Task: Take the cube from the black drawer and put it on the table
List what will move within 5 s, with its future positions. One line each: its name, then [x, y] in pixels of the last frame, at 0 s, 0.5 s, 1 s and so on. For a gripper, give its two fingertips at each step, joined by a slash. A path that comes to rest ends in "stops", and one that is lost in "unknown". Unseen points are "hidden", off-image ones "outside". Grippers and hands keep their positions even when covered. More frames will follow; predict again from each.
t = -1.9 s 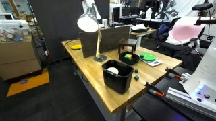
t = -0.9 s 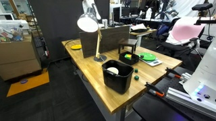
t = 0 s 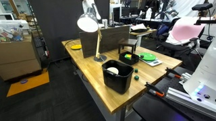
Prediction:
gripper: [152, 19]/[144, 19] [152, 19]/[144, 19] [152, 19]/[144, 19] [152, 19]/[144, 19] [152, 19]/[144, 20] [152, 20]/[144, 22] [147, 21]/[140, 22] [146, 21]/[138, 22] [146, 21]/[138, 22] [146, 22]/[139, 24] [145, 30]/[139, 32]

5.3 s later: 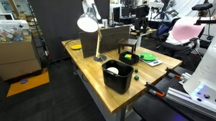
gripper: [144, 34]/[138, 36] [144, 34]/[138, 36] [144, 34]/[138, 36] [144, 34]/[138, 37] [142, 39]/[136, 41] stops

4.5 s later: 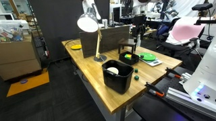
gripper: [141, 40]/[136, 43] [141, 40]/[136, 43] [138, 43]/[132, 46] [136, 45]/[130, 48] [136, 46]/[130, 49] [140, 49]/[134, 52] [140, 49]/[134, 51] [140, 49]/[134, 51] [136, 43]/[131, 45] [133, 44]/[128, 46] [132, 44]/[127, 47]

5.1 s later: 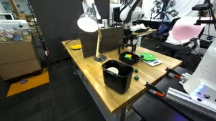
multicolored puzzle cube: [128, 57] [128, 57] [128, 57] [128, 57] [129, 57] [129, 57] [129, 57] [130, 56] [130, 53] [131, 51] [135, 55]
gripper: [132, 44]/[127, 47] [131, 50]/[126, 53] [130, 53]/[126, 57] [131, 54]/[127, 57] [130, 54]/[126, 57] [131, 55]/[127, 57] [131, 55]/[128, 57] [132, 54]/[128, 55] [133, 50]/[130, 52] [134, 47]/[131, 49] [138, 51]/[134, 53]

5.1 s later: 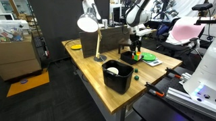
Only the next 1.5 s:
multicolored puzzle cube: [137, 56] [141, 61] [145, 68] [146, 71]
gripper: [139, 53]/[135, 55] [144, 58]/[139, 60] [149, 65]/[143, 66] [150, 66]/[141, 67]

